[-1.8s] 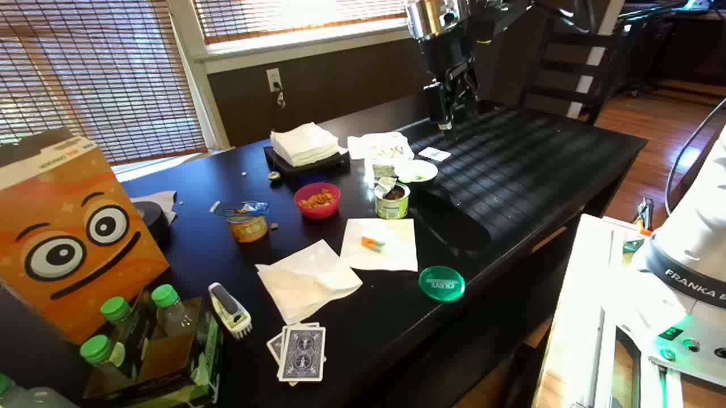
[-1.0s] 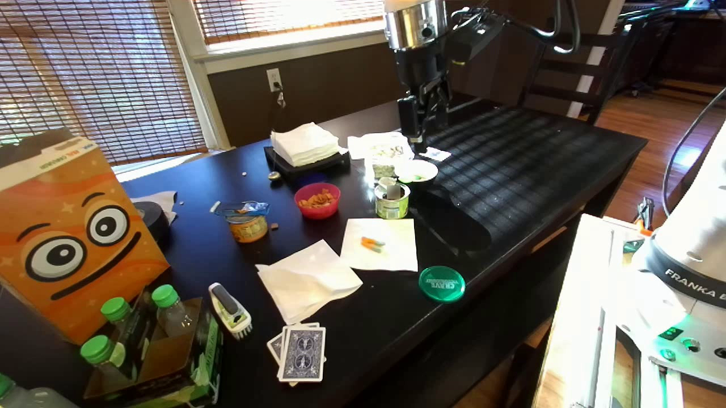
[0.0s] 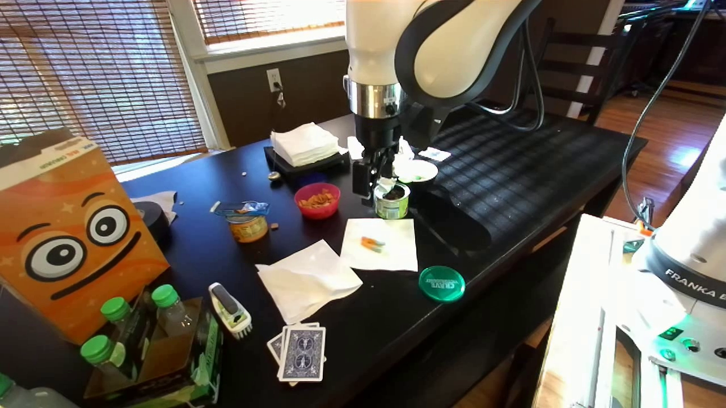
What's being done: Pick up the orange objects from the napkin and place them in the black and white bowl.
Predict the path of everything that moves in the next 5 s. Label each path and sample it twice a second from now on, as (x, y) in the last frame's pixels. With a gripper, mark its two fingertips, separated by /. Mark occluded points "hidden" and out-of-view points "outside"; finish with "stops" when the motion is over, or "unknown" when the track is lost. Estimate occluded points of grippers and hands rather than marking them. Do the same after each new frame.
small orange candy: (378, 243) (378, 243) (378, 243) (378, 243) (378, 243) (378, 243) (377, 243) (377, 245) (377, 244) (377, 239) (382, 216)
gripper: (385, 177)/(367, 203) (396, 202)/(380, 228) (388, 223)/(370, 249) (383, 233)/(366, 256) (382, 231)/(366, 251) (381, 233)/(368, 249) (378, 235)/(369, 247) (376, 240)/(372, 244) (374, 241)/(373, 243) (374, 237)/(373, 238) (374, 219)/(373, 220)

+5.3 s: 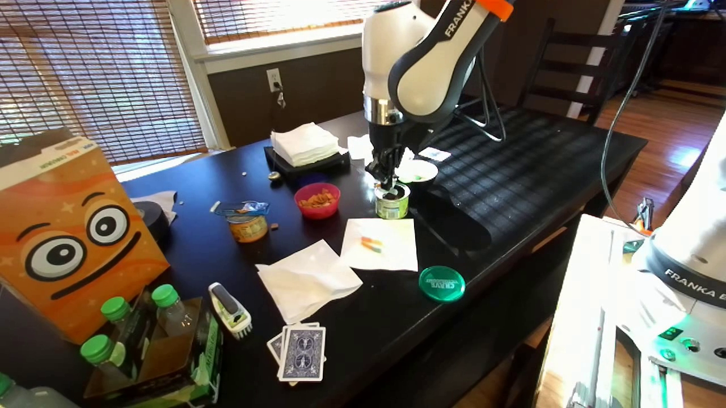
small orange candy: (389, 190) (409, 162) (417, 158) (418, 161) (418, 165) (417, 172) (415, 177) (415, 177) (415, 177) hidden (415, 177)
gripper: (386, 187)/(385, 188) (410, 154)/(408, 155) (416, 154)/(415, 155) (417, 158)/(416, 159) (418, 161)/(417, 162) (419, 161)/(412, 166) (411, 154)/(393, 171) (394, 175)/(373, 199) (386, 201)/(369, 226) (384, 221)/(370, 245) (379, 228)/(368, 247)

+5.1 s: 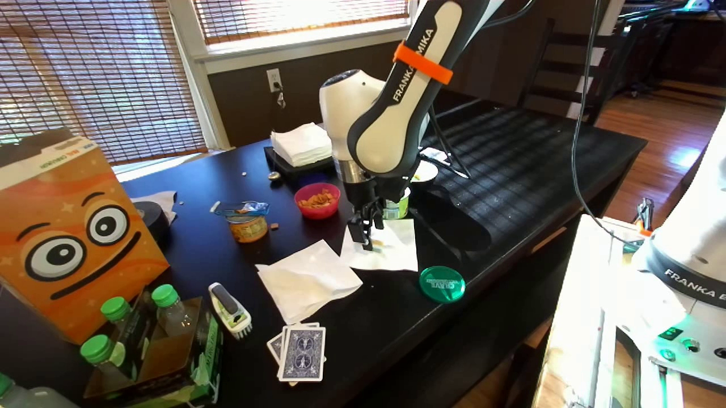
orange and green gummy: (371, 244) (371, 244) (371, 244) (371, 244) (371, 244) (372, 242) (371, 240) (370, 238) (369, 236) (365, 227) (369, 197)
gripper: (379, 228)/(368, 247) (377, 232)/(368, 247) (376, 233)/(369, 246) (376, 232)/(369, 244) (375, 234)/(370, 244) (374, 237)/(371, 243) (369, 237)/(368, 238) (369, 237)/(368, 237) (368, 232)/(368, 233) (365, 225)/(364, 225) (371, 193)/(370, 194)

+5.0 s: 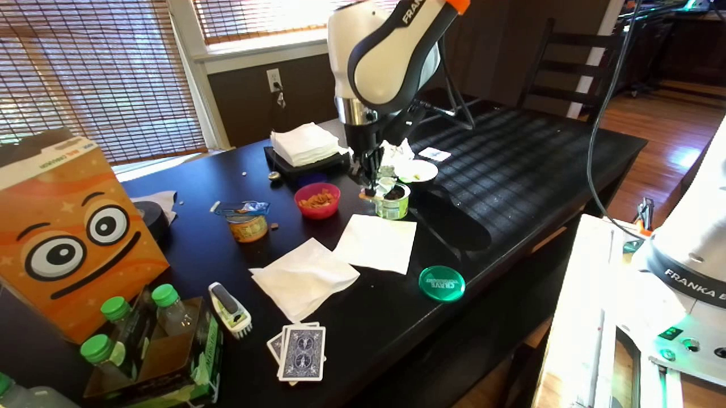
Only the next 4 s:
orange and green gummy: (369, 197) (392, 160) (415, 143) (417, 151) (415, 162) (413, 172) stops
gripper: (371, 193)/(370, 194) (393, 154)/(393, 155) (415, 138)/(414, 138) (417, 145)/(417, 145) (414, 158)/(414, 159) (416, 159)/(411, 162) (419, 149)/(402, 160) (420, 136)/(395, 151) (428, 138)/(401, 155)

